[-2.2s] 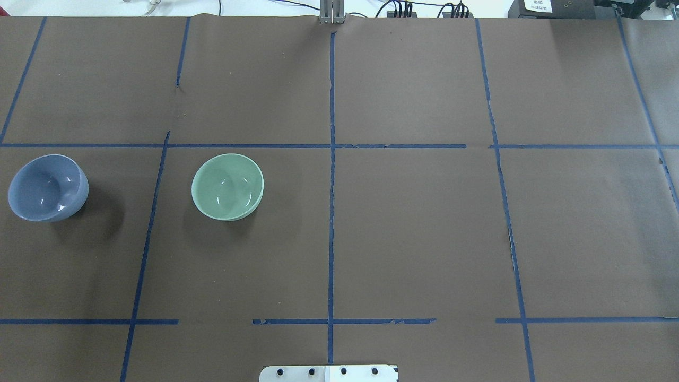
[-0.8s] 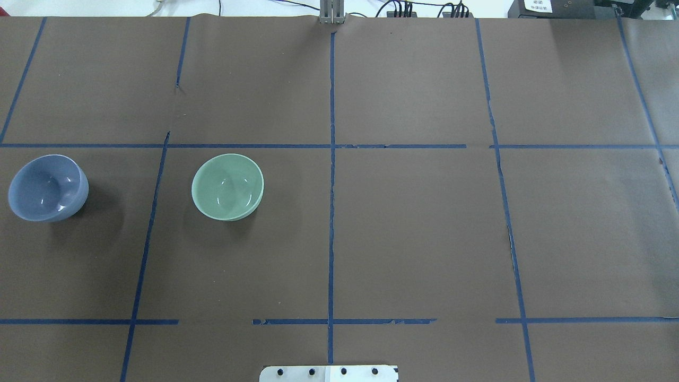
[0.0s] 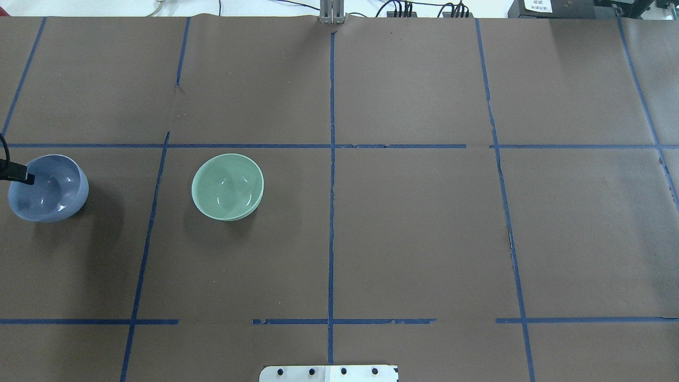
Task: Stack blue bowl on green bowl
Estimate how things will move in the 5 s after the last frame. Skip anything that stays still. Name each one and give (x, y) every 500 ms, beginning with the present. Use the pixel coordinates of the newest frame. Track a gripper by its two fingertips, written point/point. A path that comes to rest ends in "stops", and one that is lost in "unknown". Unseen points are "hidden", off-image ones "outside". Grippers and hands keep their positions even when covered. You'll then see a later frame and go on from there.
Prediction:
blue bowl: (49, 188) (49, 188) (48, 190) (45, 187) (43, 154) (41, 121) (127, 133) (197, 156) (220, 171) stops
robot's left gripper: outside/(36, 180) (9, 191)/(44, 190) (27, 191)/(36, 191) (14, 192)/(16, 192) outside outside (93, 145)/(95, 145) (174, 169)/(175, 169) (194, 184)/(196, 184) stops

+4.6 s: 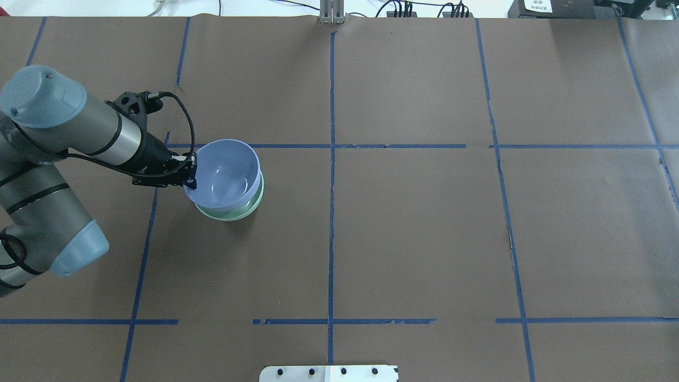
robot's left gripper: (194, 186)/(196, 185) (191, 185)/(192, 185) (183, 188)/(198, 184) (169, 185)/(207, 177) (133, 146)/(174, 141) (18, 83)/(65, 94) outside outside outside outside outside

